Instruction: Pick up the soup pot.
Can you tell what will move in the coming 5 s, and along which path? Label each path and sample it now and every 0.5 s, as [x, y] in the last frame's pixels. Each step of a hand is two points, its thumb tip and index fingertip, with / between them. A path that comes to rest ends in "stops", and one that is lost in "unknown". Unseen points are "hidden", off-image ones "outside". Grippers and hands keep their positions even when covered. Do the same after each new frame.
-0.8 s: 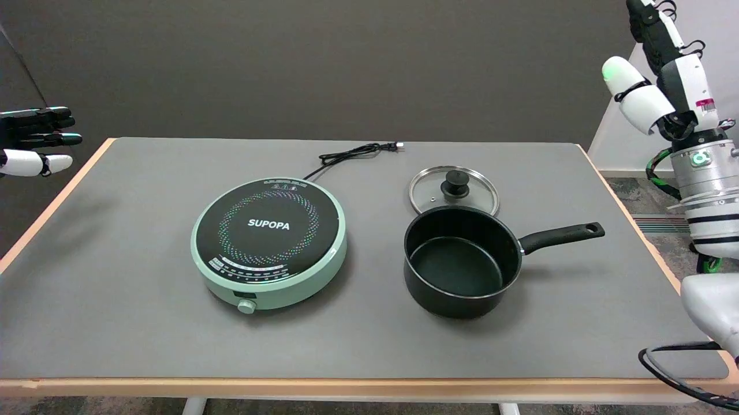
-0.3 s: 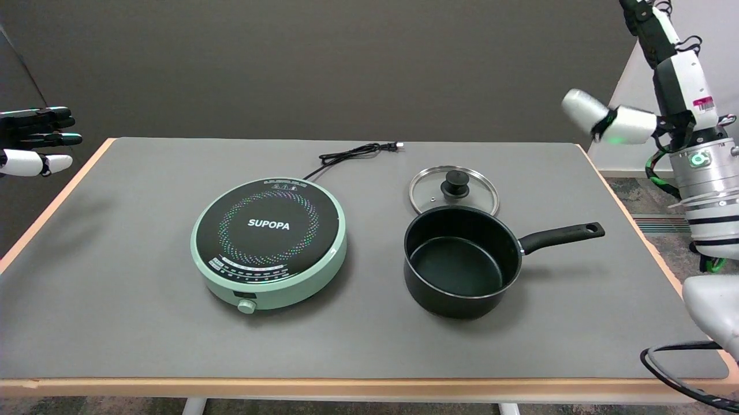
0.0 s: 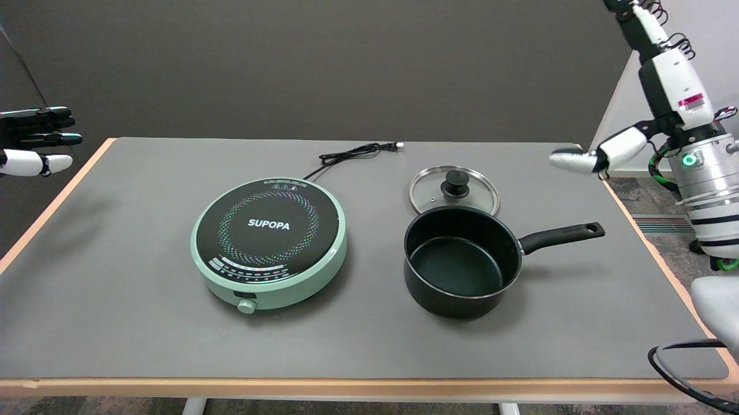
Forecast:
right robot hand: [552, 158]/[599, 0] [542, 203]/[569, 38] [537, 236]/[558, 85] [533, 269]/[546, 131] [523, 284]/[524, 156] [514, 290]/[513, 172] [509, 294]/[511, 185] [509, 294]/[514, 190] [509, 294]/[502, 194] [516, 301]/[499, 209] [521, 307]/[507, 226]

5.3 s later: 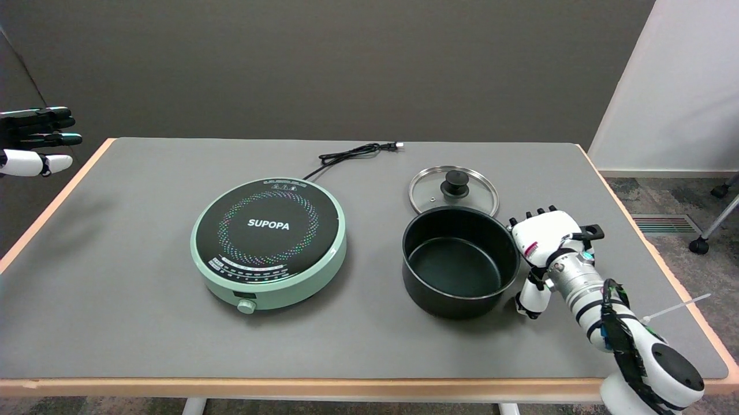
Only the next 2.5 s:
black soup pot with handle: [503, 263] [506, 261] [504, 257] [496, 237] [488, 215] [458, 173]
right robot hand: [520, 307]/[512, 232] [521, 277]/[515, 231] [520, 265]/[513, 226] [509, 249]/[508, 214] [498, 233]/[504, 202] [475, 194]/[479, 162]

